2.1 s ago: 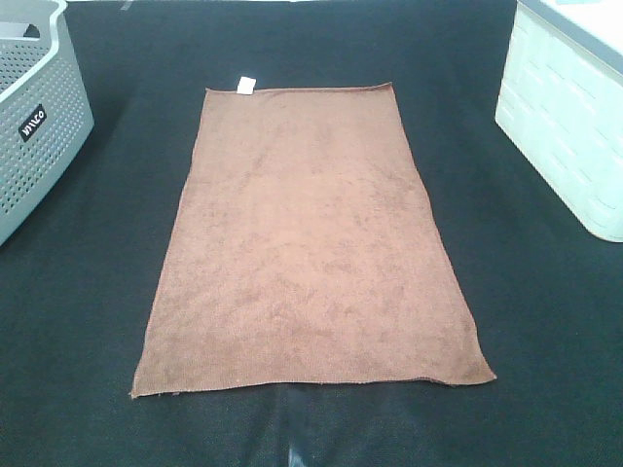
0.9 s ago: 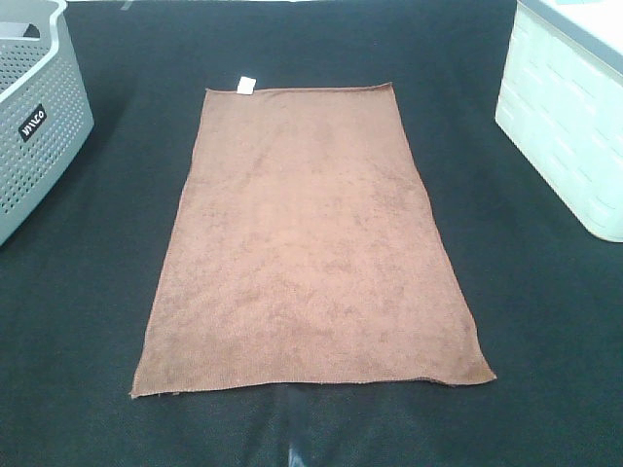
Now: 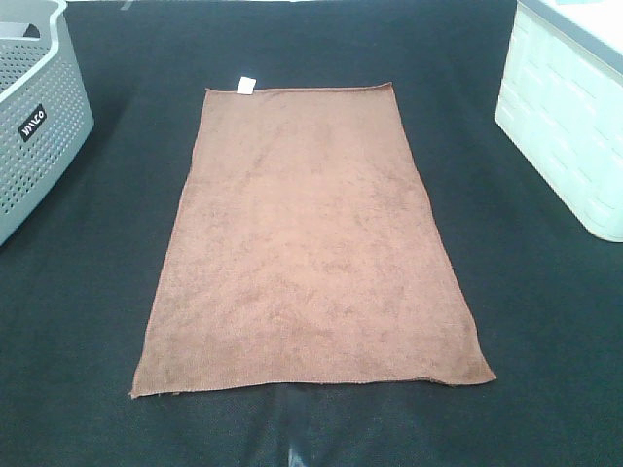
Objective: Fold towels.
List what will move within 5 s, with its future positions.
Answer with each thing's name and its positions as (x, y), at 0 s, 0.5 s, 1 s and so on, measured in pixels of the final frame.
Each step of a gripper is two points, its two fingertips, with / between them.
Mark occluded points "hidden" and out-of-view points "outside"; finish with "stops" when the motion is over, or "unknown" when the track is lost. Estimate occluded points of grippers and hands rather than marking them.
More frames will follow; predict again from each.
left gripper: outside outside outside outside outside outside (102, 299)/(53, 341) (133, 323)/(88, 364) (161, 331)/(129, 365) (183, 341)/(175, 349) (162, 352)/(156, 360)
right gripper: outside outside outside outside outside outside (509, 302)/(580, 318) (467, 312)/(529, 330) (435, 325)/(482, 342) (433, 337)/(454, 347) (439, 331)/(451, 340)

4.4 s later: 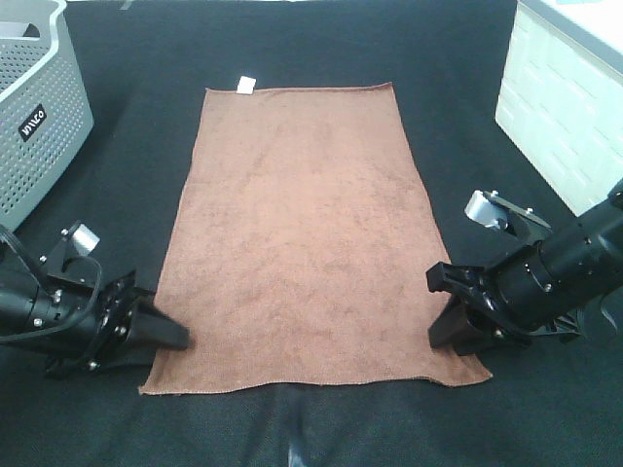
brown towel: (307, 253) (302, 258) (298, 262) (291, 299) (289, 294) (288, 240) (282, 195) (280, 172) (283, 167) (287, 173) (290, 177)
left gripper: (187, 339)/(179, 346) (166, 350)/(160, 357) (145, 360)/(141, 368) (114, 418)/(110, 428) (118, 383)/(113, 392) (136, 259)/(132, 267) (147, 141)/(143, 148) (164, 87)/(160, 93) (186, 81)/(173, 90) (207, 89)/(177, 105) (216, 108)/(176, 130)
right gripper: (432, 339)/(455, 348) (438, 333)/(452, 341) (443, 327)/(449, 334) (473, 398)/(478, 407) (470, 355)/(475, 364) (432, 217)/(438, 223) (407, 116)/(413, 119) (396, 86)/(401, 89) (387, 88)/(401, 92) (376, 95)/(408, 102) (372, 105)/(416, 116)

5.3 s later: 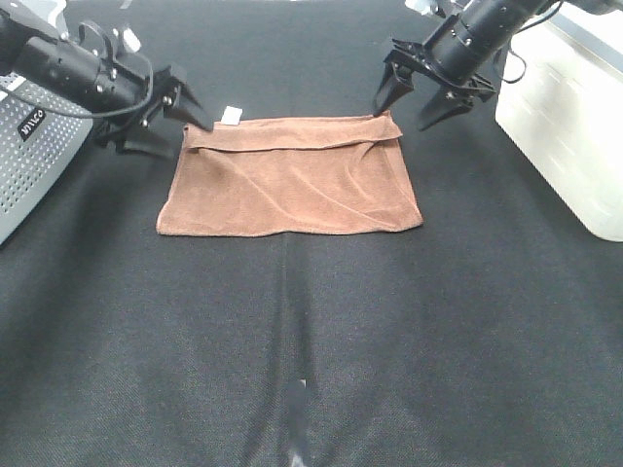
brown towel: (290, 177) (290, 177) (290, 177) (290, 177) (290, 177) (287, 187) (278, 240) (278, 202) (278, 177) (279, 189) (279, 189)
left gripper: (210, 126)/(171, 153) (179, 186)/(130, 212) (177, 200)/(128, 226) (185, 203)/(139, 227) (189, 218)/(182, 222) (165, 219)/(160, 223) (130, 292)/(125, 297) (143, 204)/(137, 208) (156, 149)/(151, 153) (175, 173)/(155, 180) (187, 167)/(133, 184)
right gripper: (376, 112)/(422, 127) (395, 139)/(445, 153) (390, 170)/(438, 185) (379, 200)/(423, 216) (388, 212)/(396, 212) (403, 219)/(409, 218) (412, 284)/(420, 284) (404, 207)/(411, 208) (395, 156)/(402, 157) (381, 169)/(398, 175) (372, 157)/(418, 174)

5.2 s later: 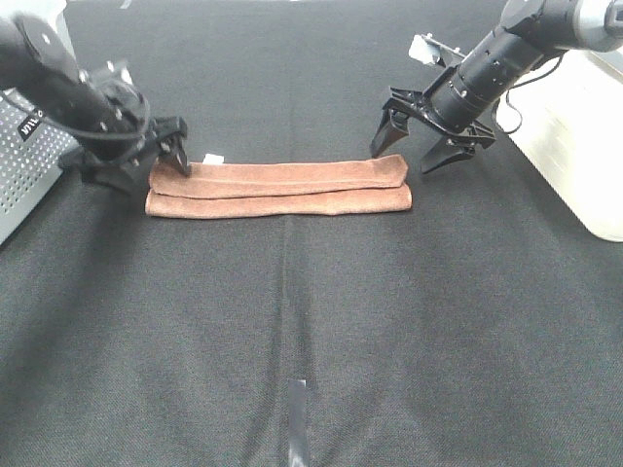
brown towel: (279, 189) (280, 189) (276, 187) (236, 176) (266, 172) (280, 178) (292, 186) stops
left gripper: (187, 172)/(131, 190) (189, 180)/(150, 193) (177, 179)/(170, 182) (144, 123)/(137, 127) (240, 103)/(232, 108) (289, 88)/(265, 103) (331, 75)/(287, 100) (251, 37)/(208, 63) (233, 44)/(190, 68) (228, 58)/(183, 77) (192, 37)/(142, 47)
right gripper: (374, 154)/(424, 170) (375, 154)/(424, 171) (375, 149)/(425, 168) (377, 131)/(427, 148) (377, 134)/(427, 153) (369, 128)/(419, 150) (359, 121)/(410, 146) (263, 106)/(308, 140) (262, 136)/(303, 171) (309, 155)/(347, 188) (347, 126)/(389, 155)

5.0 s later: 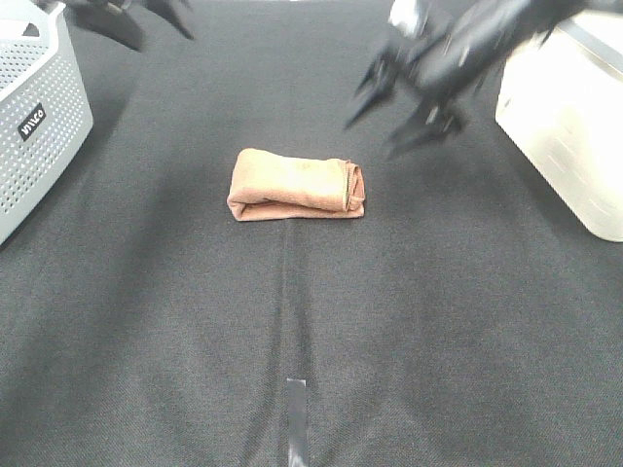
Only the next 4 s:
left gripper: (192, 37)/(142, 47) (132, 21)/(75, 25) outside outside outside outside outside outside outside
right gripper: (347, 126)/(389, 155) (397, 42)/(458, 63) (485, 29)/(562, 29) outside outside outside outside outside outside

